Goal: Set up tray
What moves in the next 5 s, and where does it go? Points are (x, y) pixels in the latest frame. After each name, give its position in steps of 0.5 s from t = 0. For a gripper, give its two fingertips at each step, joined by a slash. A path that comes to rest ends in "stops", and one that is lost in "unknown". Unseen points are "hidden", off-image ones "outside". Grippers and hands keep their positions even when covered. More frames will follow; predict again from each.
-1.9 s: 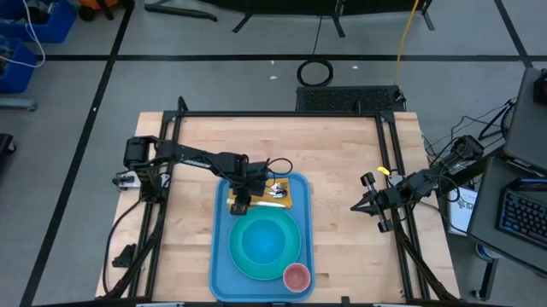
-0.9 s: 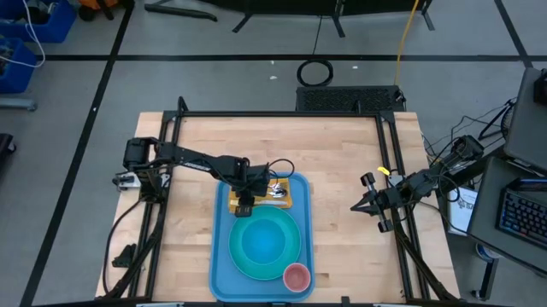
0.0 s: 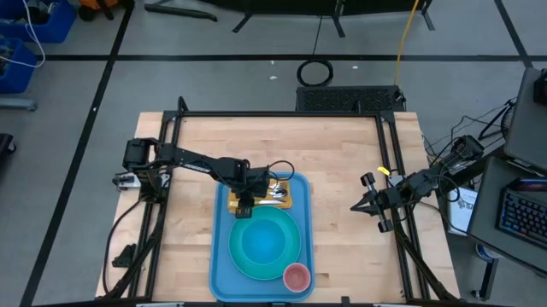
robot's left gripper: (253, 201)/(253, 206) (253, 201)/(253, 207) (253, 199)/(252, 209) (251, 196)/(251, 206) (252, 176)/(252, 183) (240, 167)/(240, 167) (227, 175)/(227, 175) (219, 182)/(219, 182) (217, 185)/(217, 185) (216, 189)/(216, 189) (217, 187)/(216, 190)

